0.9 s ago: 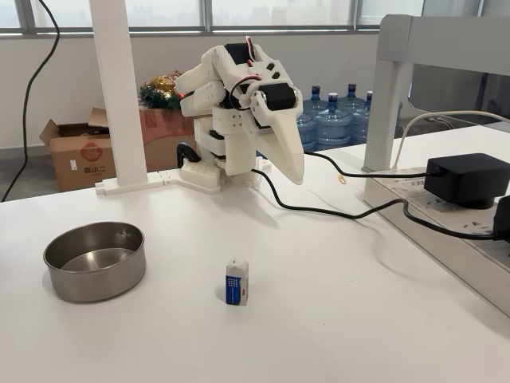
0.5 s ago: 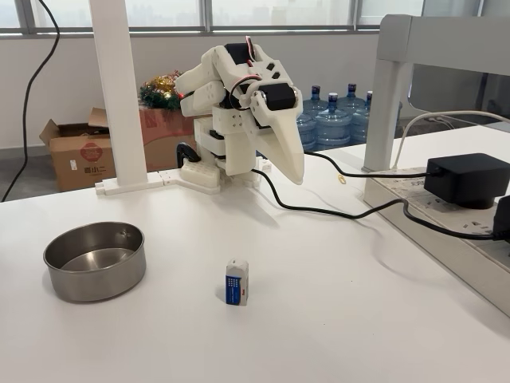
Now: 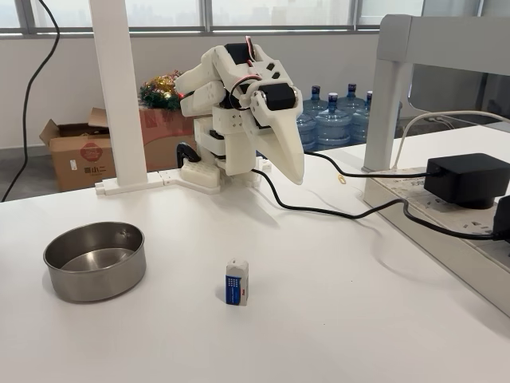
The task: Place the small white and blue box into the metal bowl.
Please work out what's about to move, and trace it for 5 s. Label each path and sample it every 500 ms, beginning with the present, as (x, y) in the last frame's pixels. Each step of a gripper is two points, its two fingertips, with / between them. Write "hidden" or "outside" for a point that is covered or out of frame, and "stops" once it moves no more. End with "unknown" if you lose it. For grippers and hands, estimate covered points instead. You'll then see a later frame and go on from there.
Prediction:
gripper: (303, 186)/(303, 186) (303, 186)/(303, 186) (303, 186)/(303, 186) (298, 193)/(298, 193) (290, 176)/(289, 176) (247, 228)/(246, 228) (248, 246)/(247, 246) (251, 254)/(215, 254) (251, 281)/(202, 281) (269, 287)/(220, 289) (257, 291)/(228, 292)

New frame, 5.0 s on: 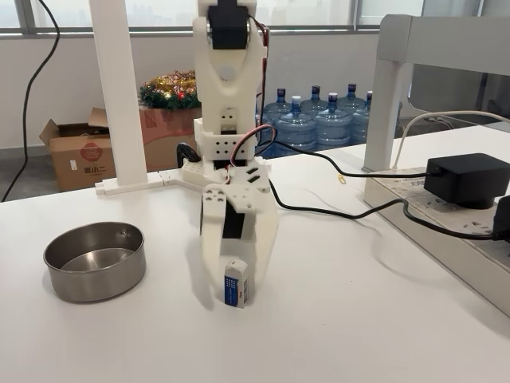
small white and blue box: (236, 284) (236, 278) (213, 251) (171, 216) (112, 199) (91, 197) (116, 260) stops
gripper: (257, 291)/(228, 292) (250, 293)/(234, 293) (224, 263)/(214, 262) (173, 226)/(162, 224) (101, 206)/(92, 203) (83, 205)/(72, 201) (105, 210)/(99, 208) (260, 204)/(259, 204) (367, 134)/(367, 133) (361, 158)/(361, 157) (303, 188)/(304, 187)

